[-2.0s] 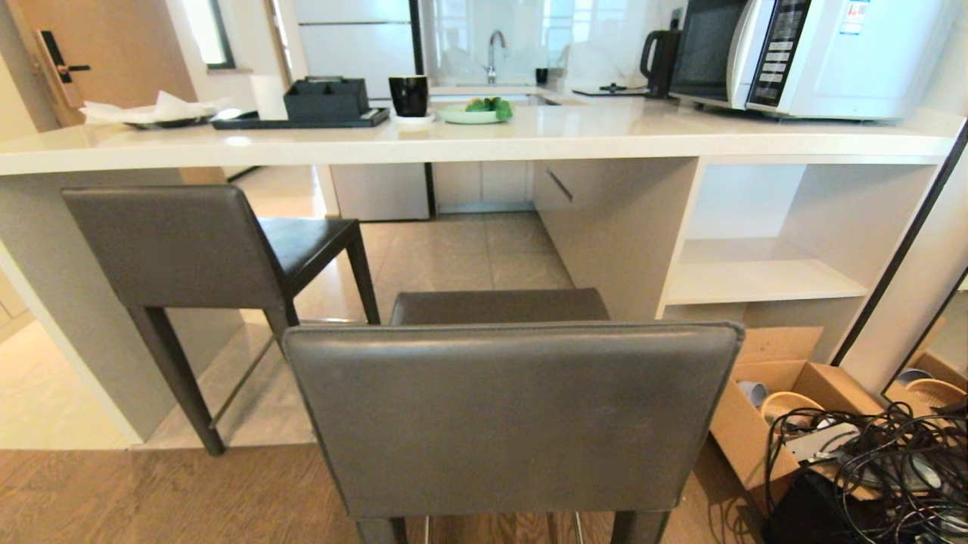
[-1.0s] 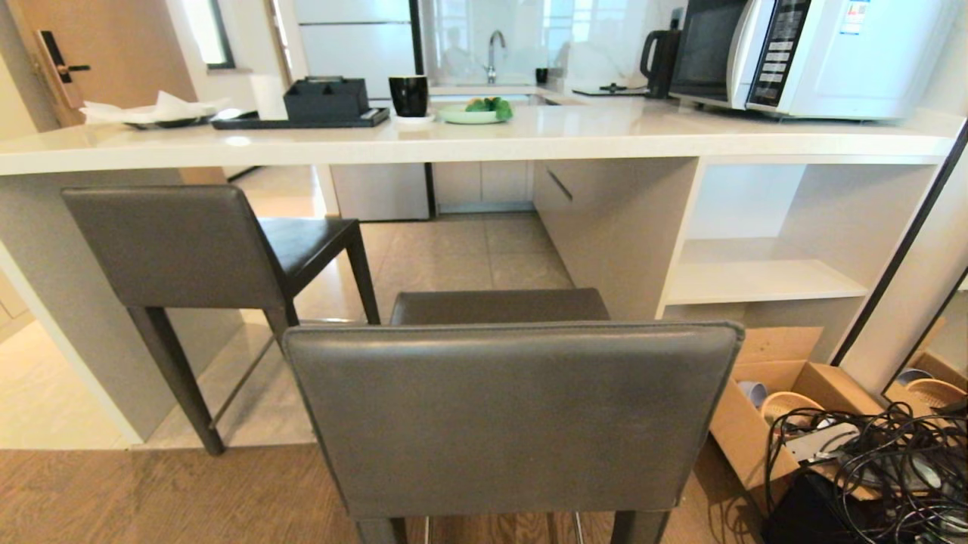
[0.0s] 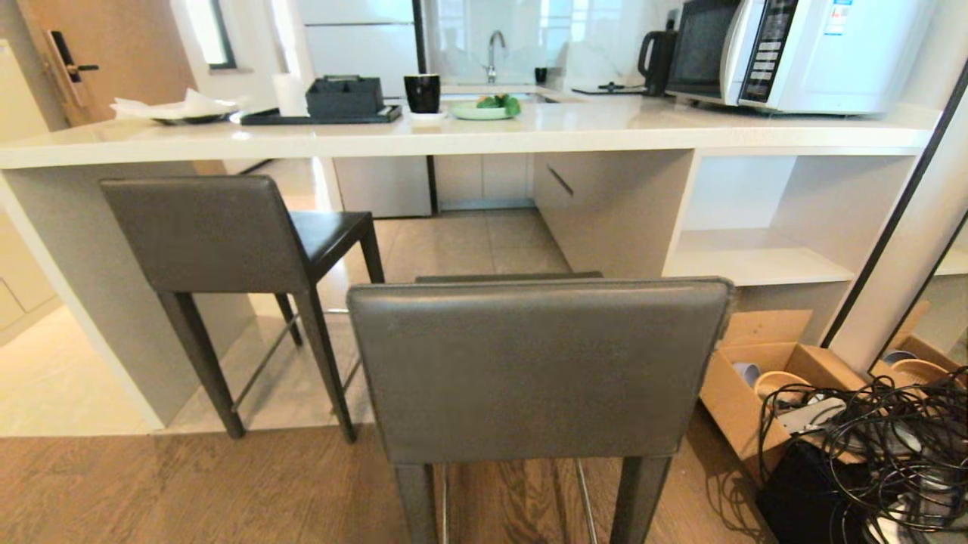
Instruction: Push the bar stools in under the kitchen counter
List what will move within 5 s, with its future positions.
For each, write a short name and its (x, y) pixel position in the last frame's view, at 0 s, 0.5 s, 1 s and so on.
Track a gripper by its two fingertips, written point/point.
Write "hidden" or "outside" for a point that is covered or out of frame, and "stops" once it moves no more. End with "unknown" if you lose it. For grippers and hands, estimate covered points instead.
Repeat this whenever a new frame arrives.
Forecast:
dark grey leather bar stool: (254, 286) (290, 286) (325, 284) (363, 284) (401, 284) (439, 283) (465, 285) (466, 301) (466, 323) (468, 334) (497, 336)

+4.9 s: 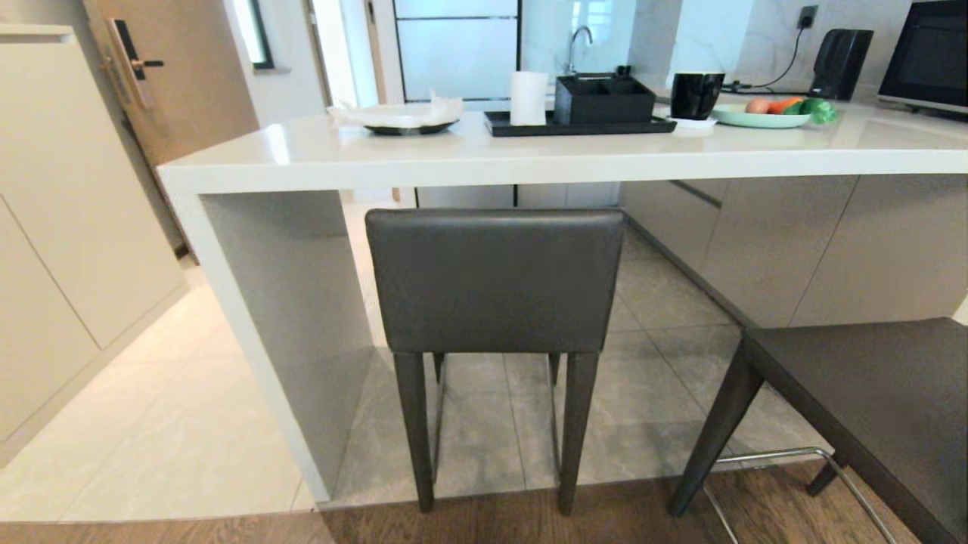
dark grey leather bar stool: (495, 335) (514, 337) (524, 376) (532, 419) (544, 456) stops
robot's left gripper: outside outside outside outside outside outside outside outside outside (165, 451)/outside (248, 406)/(262, 479)
robot's right gripper: outside outside outside outside outside outside outside outside outside outside (859, 518)/(895, 459)

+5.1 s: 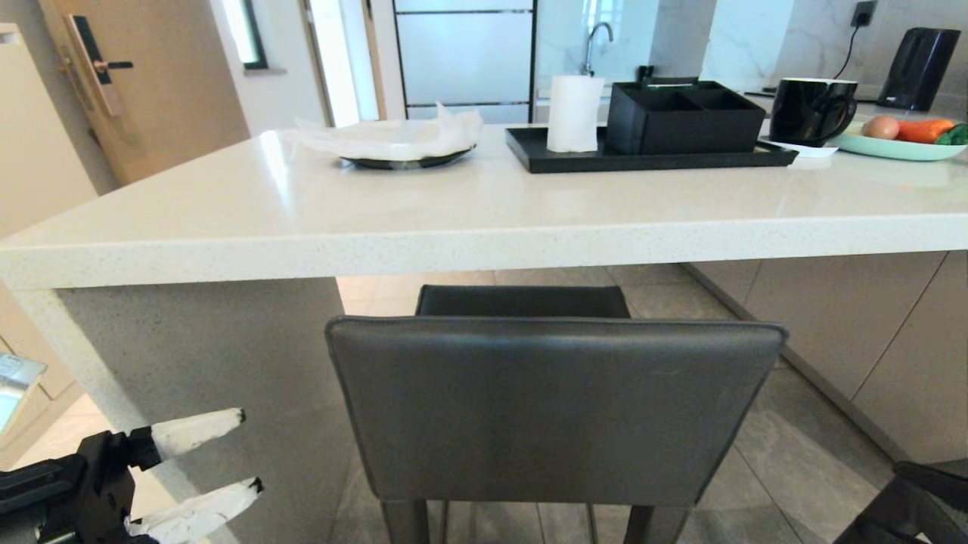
robot's left gripper: (248, 405)/(259, 477) (284, 398)/(288, 467) (306, 379)/(311, 445) (331, 376)/(338, 436) (343, 374)/(352, 430) (352, 357)/(362, 403) (371, 353)/(385, 398) (383, 359)/(405, 400) (392, 360)/(413, 404) (399, 364)/(420, 411) (400, 371)/(423, 422)
robot's right gripper: (853, 511)/(891, 456) (841, 423)/(898, 405) (837, 466)/(829, 410) (791, 428)/(777, 377) (749, 424)/(740, 372) (716, 420)/(706, 367) (687, 411)/(683, 356) (679, 417)/(678, 362) (669, 414)/(672, 360) stops

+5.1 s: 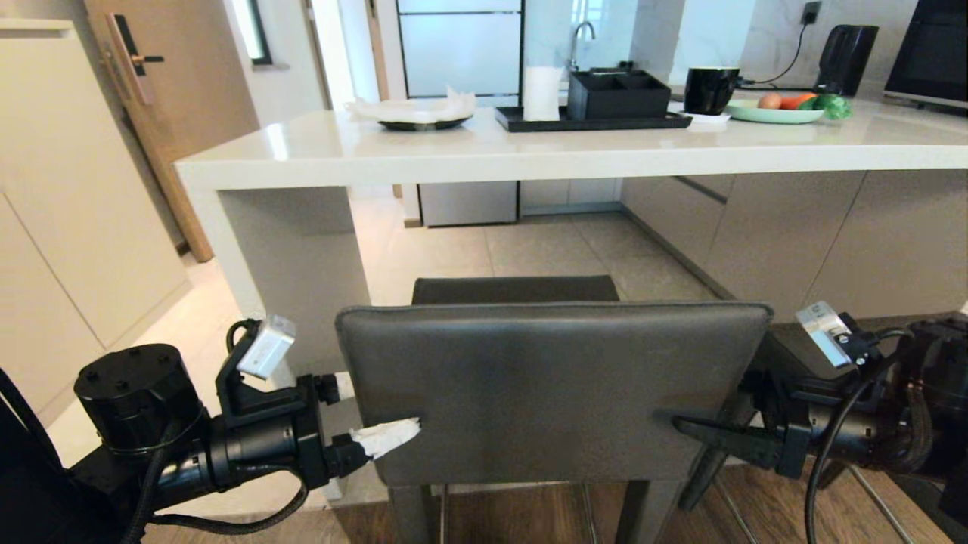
robot's left gripper: (399, 373)/(423, 423) (401, 381)/(426, 436) (396, 384)/(421, 444) (399, 382)/(427, 438) (405, 378)/(436, 429) (379, 390)/(411, 438) (290, 373)/(314, 434) (105, 340)/(122, 417) outside outside outside
robot's right gripper: (672, 422)/(675, 367) (676, 429)/(679, 371) (678, 430)/(683, 372) (677, 430)/(683, 373) (663, 393)/(682, 350) (678, 405)/(697, 360) (750, 474)/(750, 404) (954, 422)/(943, 353) outside outside outside

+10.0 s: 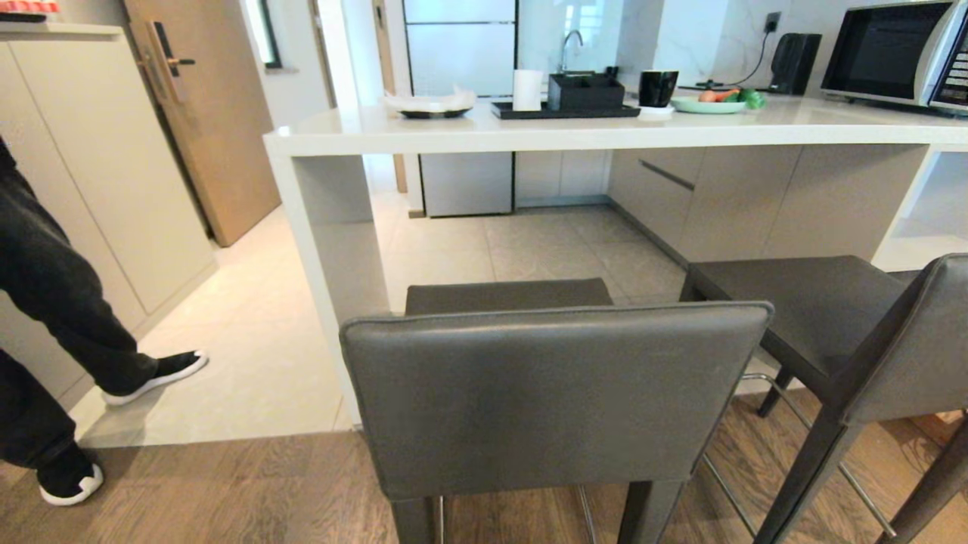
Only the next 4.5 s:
dark grey leather bar stool: (544, 441) (463, 441) (378, 441) (293, 441) (224, 443) (177, 443) (138, 443) (112, 441) stops

